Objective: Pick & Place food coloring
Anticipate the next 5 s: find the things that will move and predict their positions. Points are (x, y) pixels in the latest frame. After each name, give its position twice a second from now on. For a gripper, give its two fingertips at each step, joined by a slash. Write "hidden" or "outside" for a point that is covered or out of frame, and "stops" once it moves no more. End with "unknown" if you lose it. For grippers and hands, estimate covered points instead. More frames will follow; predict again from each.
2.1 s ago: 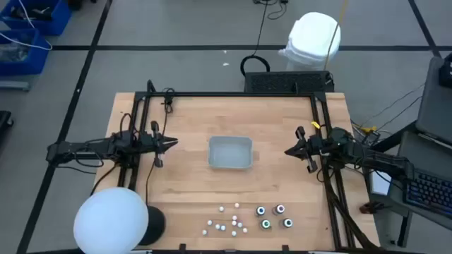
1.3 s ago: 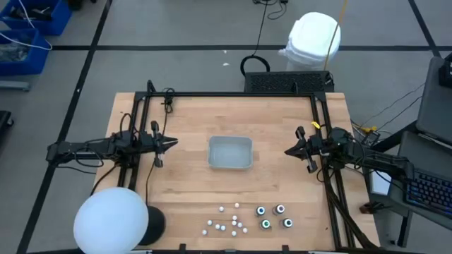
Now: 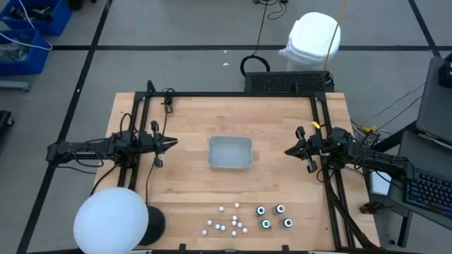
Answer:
robot's right gripper: (285, 153)/(285, 153) (285, 153)/(285, 153) (285, 153)/(285, 153) (284, 153)/(284, 153) (284, 152)/(284, 152) (288, 139)/(288, 139) (293, 129)/(293, 129) (286, 149)/(286, 149) (290, 186)/(290, 186) (294, 211)/(294, 208) (288, 222)/(287, 210)

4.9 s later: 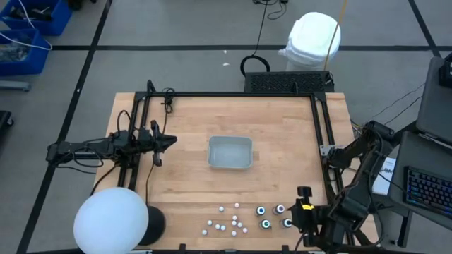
dark food coloring bottle: (287, 223) (287, 223) (287, 223) (287, 223) (286, 222) (289, 202) (293, 177) (282, 155) (245, 144) hidden hidden
robot's right gripper: (288, 221)/(287, 211) (287, 227)/(287, 214) (286, 230)/(285, 218) (286, 231)/(285, 219) (286, 228)/(286, 221) (294, 226)/(293, 220) (301, 183)/(302, 178) (279, 153)/(280, 148) (238, 140)/(238, 134) (216, 138)/(216, 133) (213, 143)/(214, 138)

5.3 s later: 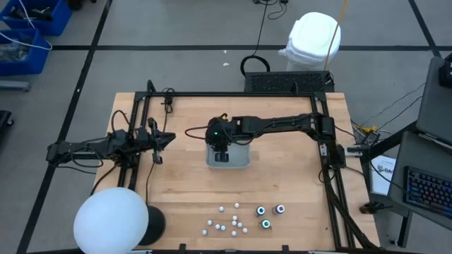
robot's right gripper: (211, 145)/(212, 140) (210, 146)/(210, 141) (208, 148)/(209, 139) (216, 140)/(216, 129) (255, 168)/(254, 157) (272, 195)/(272, 184) (276, 213)/(273, 199) (280, 215)/(278, 202) (278, 216)/(276, 203) stops

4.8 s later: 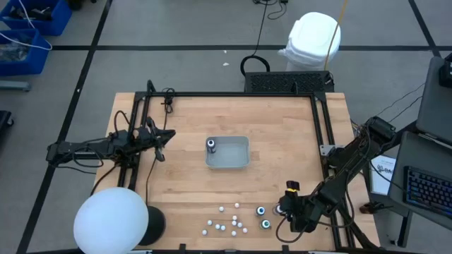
purple food coloring bottle: (279, 210) (277, 206) (275, 202) (266, 182) (242, 159) (220, 153) (215, 152) (214, 152) stops
robot's right gripper: (279, 215)/(279, 204) (278, 214)/(278, 207) (276, 208)/(275, 202) (270, 181)/(269, 175) (244, 159)/(244, 153) (221, 153)/(221, 147) (216, 150)/(217, 145) (214, 152)/(214, 147) (212, 151)/(213, 146) (212, 151)/(213, 146) (209, 153)/(210, 143)

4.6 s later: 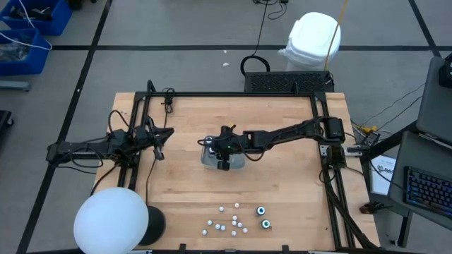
robot's left gripper: (175, 129)/(175, 131) (175, 129)/(175, 131) (181, 141)/(182, 143) (190, 148)/(190, 148) (194, 146)/(194, 147) (203, 150)/(203, 151) (205, 150)/(206, 152) (201, 146)/(202, 147) (201, 144)/(202, 146) (201, 140)/(201, 142) (201, 139)/(202, 141)
robot's right gripper: (211, 151)/(212, 145) (209, 153)/(211, 143) (224, 152)/(227, 143) (246, 150)/(246, 149) (255, 147)/(255, 147) (251, 143)/(251, 143) (251, 141)/(251, 141) (244, 131)/(244, 131) (214, 146)/(215, 146) (209, 154)/(212, 145) (210, 152)/(214, 143)

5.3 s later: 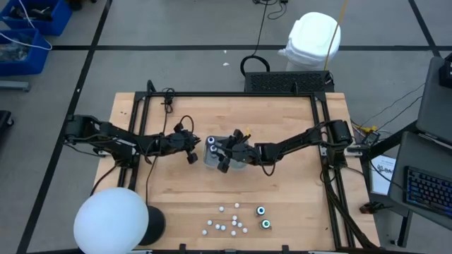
robot's right gripper: (212, 149)/(217, 140) (209, 152)/(213, 143) (210, 151)/(212, 144) (208, 151)/(210, 146) (208, 151)/(210, 146) (207, 151)/(210, 144) (216, 144)/(220, 134) (251, 172)/(253, 160) (259, 213)/(259, 200) (261, 218)/(261, 205) (267, 232)/(264, 220)

